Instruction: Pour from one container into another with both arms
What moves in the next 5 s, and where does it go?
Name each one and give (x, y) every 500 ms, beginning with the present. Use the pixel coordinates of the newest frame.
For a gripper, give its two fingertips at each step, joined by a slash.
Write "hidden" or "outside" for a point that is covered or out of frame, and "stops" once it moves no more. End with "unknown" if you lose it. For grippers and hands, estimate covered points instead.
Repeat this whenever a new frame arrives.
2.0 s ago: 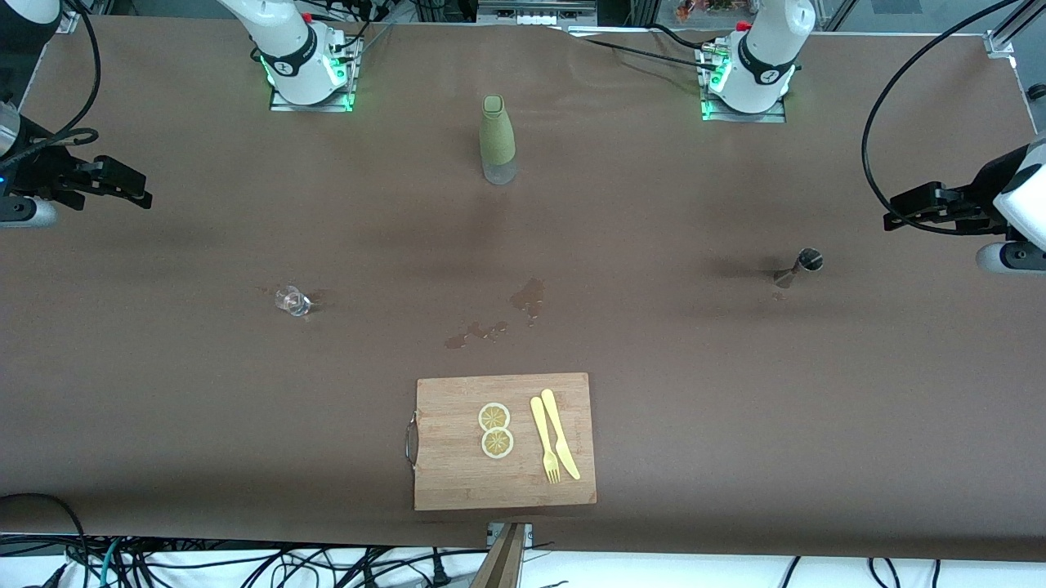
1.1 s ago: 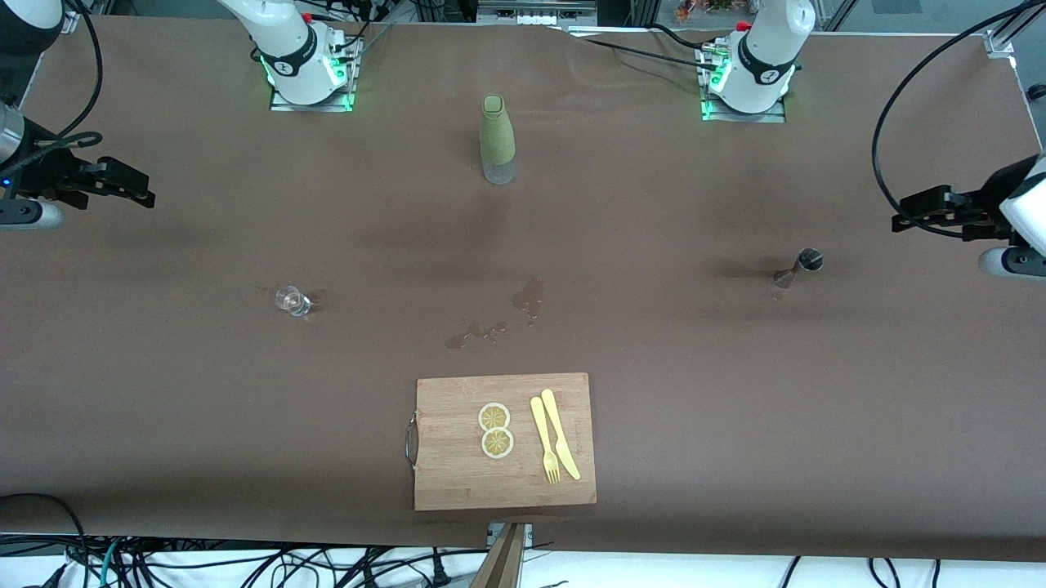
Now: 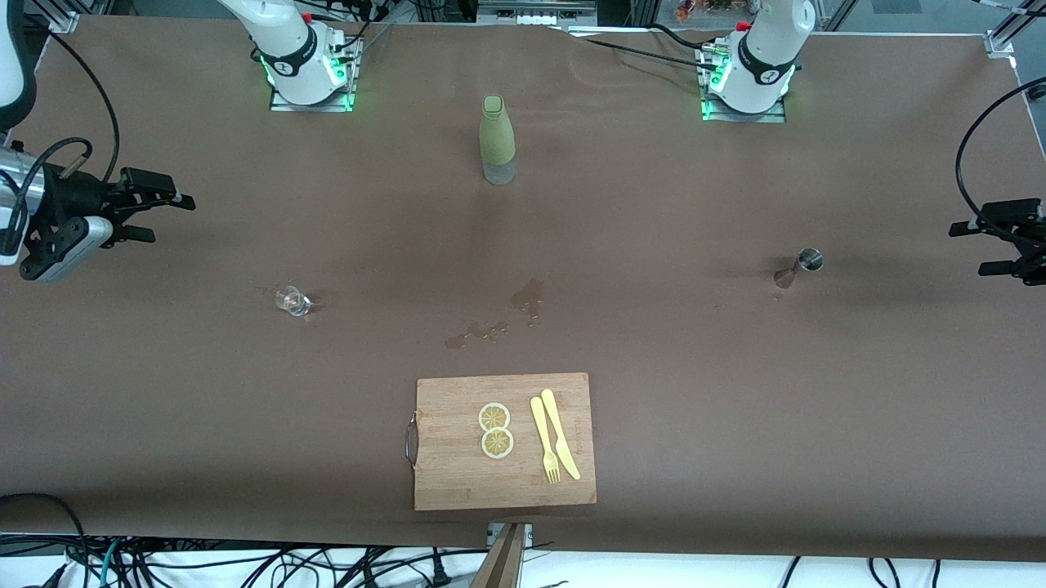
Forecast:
small clear glass: (293, 301) (293, 301) (293, 301) (293, 301) (293, 301) (293, 301) (293, 301) (305, 311) (320, 323) (371, 323) (437, 317)
metal jigger: (799, 268) (799, 268) (799, 268) (799, 268) (799, 268) (799, 268) (799, 268) (799, 268) (799, 268) (787, 275) (770, 284)
robot's left gripper: (952, 231)/(978, 268) (924, 230)/(930, 274) (873, 244)/(879, 286) (851, 240)/(856, 282) (818, 246)/(822, 286) (801, 252)/(802, 292) (793, 253)/(794, 291) (791, 255)/(791, 287) (787, 264)/(787, 275) (788, 265)/(788, 274) (773, 273)/(773, 282)
robot's right gripper: (154, 236)/(190, 206) (162, 263)/(183, 218) (196, 277)/(211, 230) (244, 298)/(261, 257) (284, 314)/(303, 276) (299, 323)/(318, 285) (310, 323)/(321, 299) (315, 318)/(318, 312) (337, 333)/(339, 325) (402, 335)/(403, 327) (473, 316)/(473, 308)

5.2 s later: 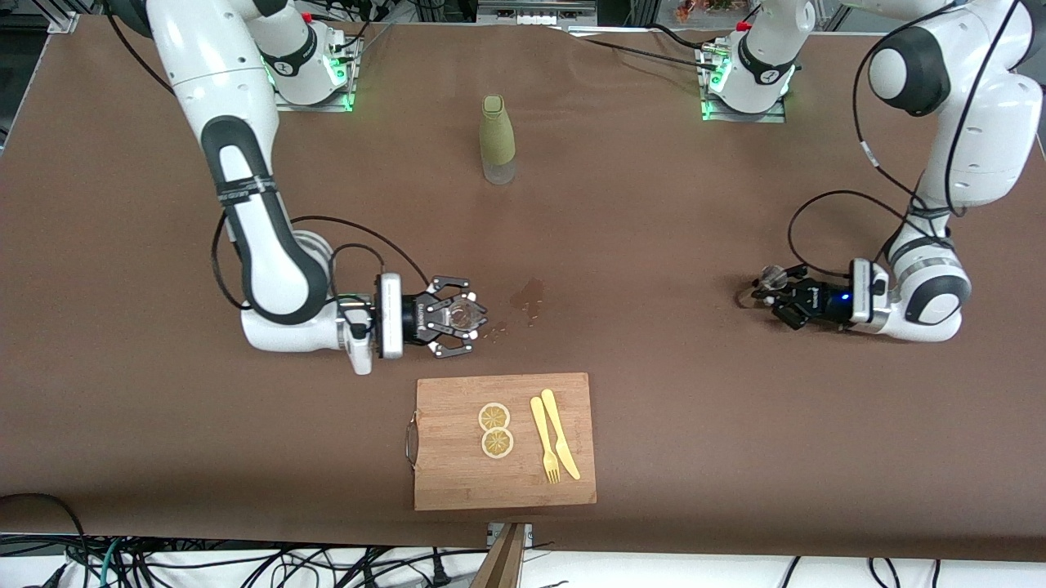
small clear glass: (464, 315) (519, 302) (533, 295) stops
metal jigger: (763, 287) (680, 312) (606, 317) (574, 308) (559, 304) stops
robot's left gripper: (753, 284)/(753, 294) (671, 310)/(670, 320) (596, 315)/(595, 325) (566, 306)/(564, 315) (553, 303)/(551, 313) (549, 301)/(547, 311) stops
robot's right gripper: (492, 320)/(492, 311) (545, 308)/(545, 299) (554, 301)/(554, 292) (555, 294)/(555, 285) (548, 294)/(548, 285) (541, 294)/(541, 286) (540, 292)/(540, 284) (535, 296)/(535, 288) (538, 292)/(539, 285) stops

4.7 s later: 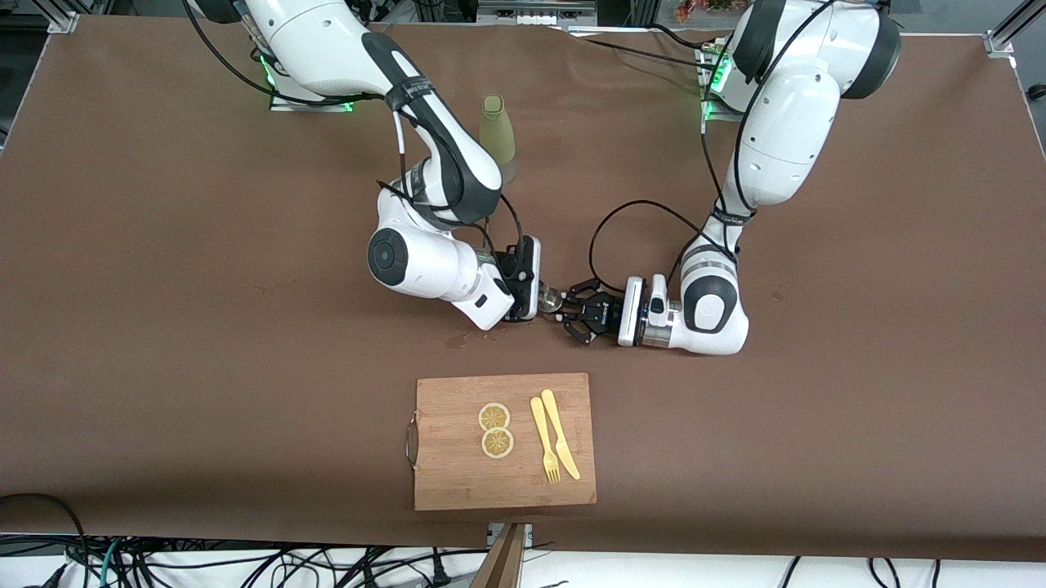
small clear glass: (539, 291) (538, 292) (502, 302) (410, 308) (324, 308) (292, 303) stops
metal jigger: (551, 302) (557, 307) (592, 321) (675, 324) (752, 306) (798, 279) (810, 269) stops
robot's left gripper: (545, 301)/(543, 310) (546, 302)/(544, 312) (582, 323)/(581, 333) (669, 328)/(669, 338) (744, 308)/(744, 318) (793, 273)/(793, 282) (802, 267)/(802, 276) (798, 266)/(798, 275) (806, 268)/(807, 296) (857, 272)/(855, 315) (872, 281)/(874, 322)
robot's right gripper: (539, 295)/(539, 287) (550, 294)/(551, 285) (526, 310)/(526, 301) (446, 314)/(444, 306) (347, 311)/(346, 303) (316, 305)/(315, 297) (319, 307)/(319, 300) (311, 312)/(308, 288) (270, 319)/(266, 280) (219, 318)/(216, 275) (171, 314)/(175, 266)

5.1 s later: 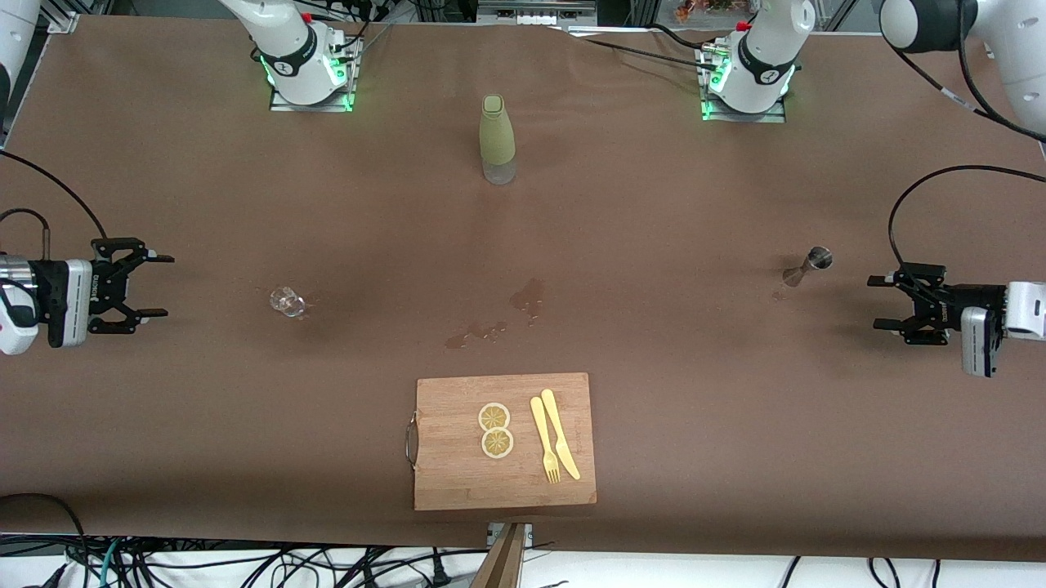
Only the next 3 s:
robot's left gripper: (868, 282)/(874, 321) (843, 279)/(868, 308) (857, 266)/(902, 295) (908, 262)/(968, 285) (864, 234)/(928, 241) (870, 231)/(935, 234) (894, 233)/(958, 232)
robot's right gripper: (165, 310)/(171, 261) (124, 286)/(145, 240) (80, 227)/(124, 197) (84, 189)/(143, 185) (80, 179)/(140, 180) (85, 187)/(145, 193) (72, 186)/(132, 194)

